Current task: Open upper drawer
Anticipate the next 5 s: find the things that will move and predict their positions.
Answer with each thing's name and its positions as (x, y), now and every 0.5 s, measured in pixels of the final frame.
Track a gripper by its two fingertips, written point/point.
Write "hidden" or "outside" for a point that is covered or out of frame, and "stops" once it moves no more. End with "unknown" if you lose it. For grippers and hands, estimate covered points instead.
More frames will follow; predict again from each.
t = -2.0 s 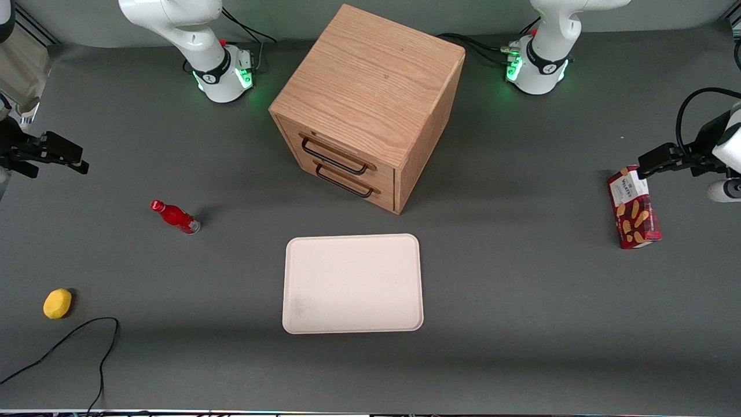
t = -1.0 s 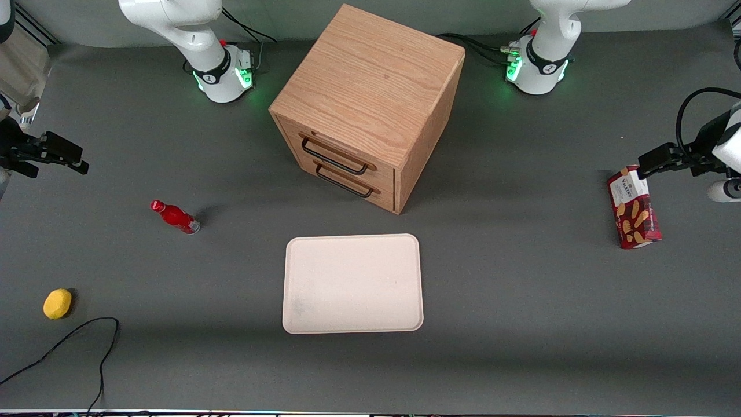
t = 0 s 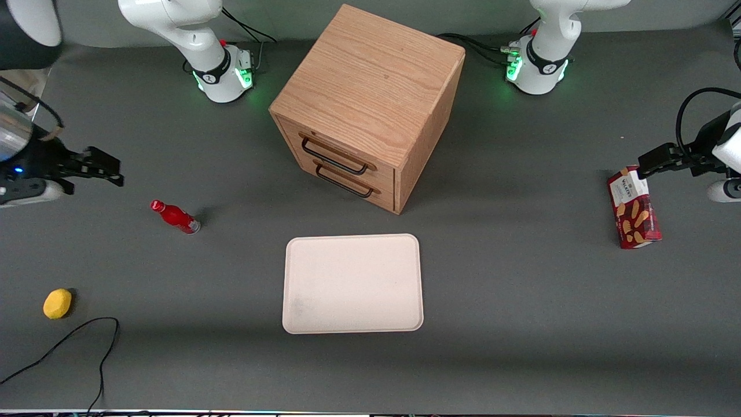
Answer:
gripper: (76, 190)/(122, 183) (147, 207)/(190, 191) (224, 204)/(263, 181) (280, 187)/(313, 160) (291, 183)/(319, 151) (299, 181)/(320, 146) (305, 175)/(324, 137) (302, 176)/(319, 138) (309, 185)/(325, 150) (313, 190)/(329, 156) (317, 195)/(333, 161)

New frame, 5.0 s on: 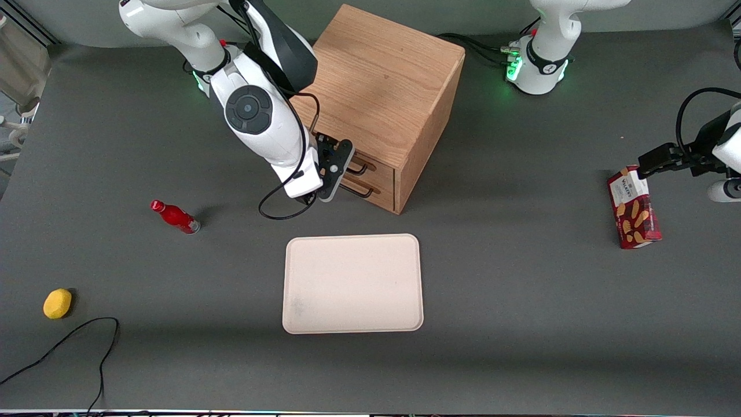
wooden upper drawer with black handle: (368, 109) (367, 111) (366, 112) (366, 113) (368, 111) (368, 110) (368, 110) (366, 113) (363, 117) (357, 127) (350, 138)
gripper: (317, 195)/(333, 161) (317, 195)/(333, 162) (318, 197)/(333, 163) (320, 199)/(335, 166) (323, 197)/(337, 164) (324, 198)/(338, 165) (324, 199)/(338, 166) (324, 201)/(337, 168) (321, 208)/(333, 174) (313, 222)/(326, 188) (306, 234)/(319, 200)

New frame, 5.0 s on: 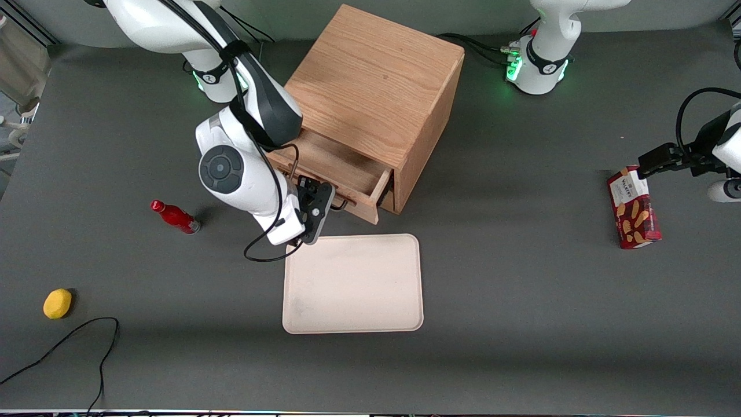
wooden upper drawer with black handle: (350, 139) (344, 150) (340, 156) (336, 164) (333, 168) (328, 176) (323, 184) (321, 188) (318, 193) (315, 198) (314, 199)
gripper: (305, 235)/(319, 201) (299, 244)/(312, 210) (293, 249)/(307, 215) (287, 256)/(299, 221) (287, 261)/(299, 226) (282, 272)/(295, 236) (273, 279)/(286, 243) (269, 283)/(283, 247) (267, 294)/(282, 258) (265, 297)/(280, 261) (252, 296)/(268, 258)

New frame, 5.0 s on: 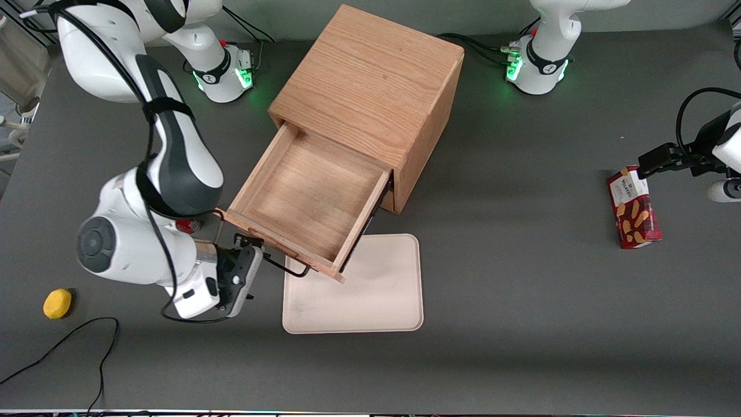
gripper: (251, 296)/(267, 257) (204, 280)/(226, 239) (131, 254)/(165, 219) (91, 213)/(132, 188) (50, 188)/(96, 172) (22, 177)/(70, 171) (23, 173)/(71, 169) (33, 166)/(79, 163) (41, 184)/(86, 181) (35, 183)/(82, 180) (33, 182)/(79, 180)

